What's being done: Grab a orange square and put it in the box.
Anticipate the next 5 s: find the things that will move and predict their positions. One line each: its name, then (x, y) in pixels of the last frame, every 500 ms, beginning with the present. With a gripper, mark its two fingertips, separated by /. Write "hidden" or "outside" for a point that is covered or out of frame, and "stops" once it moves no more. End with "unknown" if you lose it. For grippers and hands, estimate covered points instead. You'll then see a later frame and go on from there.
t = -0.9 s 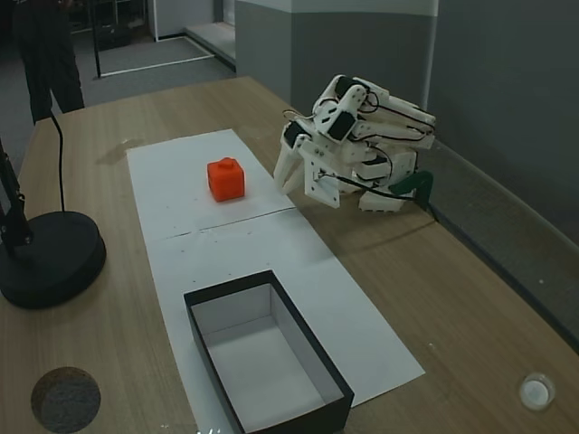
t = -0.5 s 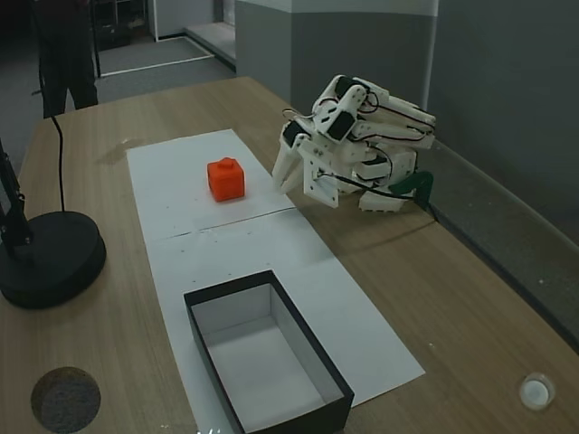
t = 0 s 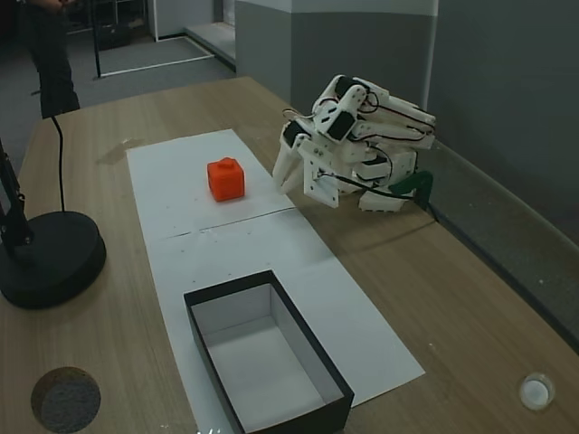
orange cube: (226, 180) (226, 180) (226, 180) (226, 180) (226, 180) (226, 180) (226, 180) (226, 180) (227, 180) (227, 180) (233, 194)
white robot gripper: (276, 187)/(282, 193) (278, 189)/(284, 194) (278, 189)/(284, 194) (278, 189)/(284, 194) (278, 189)/(284, 194) (278, 189)/(284, 194) (247, 152)/(258, 162) (216, 101)/(255, 136) (212, 133)/(250, 154) (207, 164)/(245, 172) (215, 191)/(249, 190)

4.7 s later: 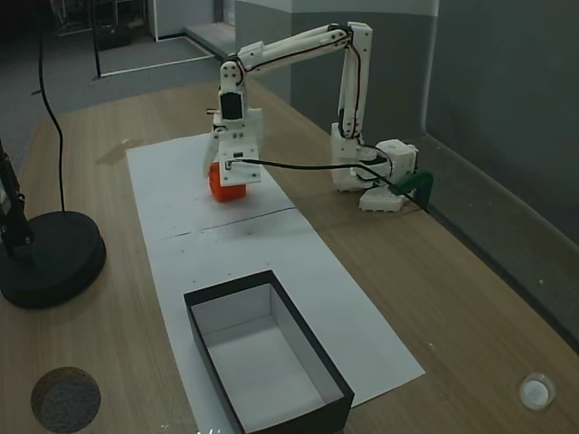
orange cube: (227, 180) (237, 203) (247, 226) (255, 255) (254, 309) (256, 349) (264, 368) stops
white robot gripper: (205, 176)/(242, 179) (222, 200)/(254, 197) (238, 224)/(266, 215) (249, 250)/(275, 235) (240, 286)/(274, 263) (228, 231)/(258, 213) (211, 40)/(219, 45) outside (313, 12)/(313, 18) (300, 49)/(300, 54) (253, 138)/(255, 145)

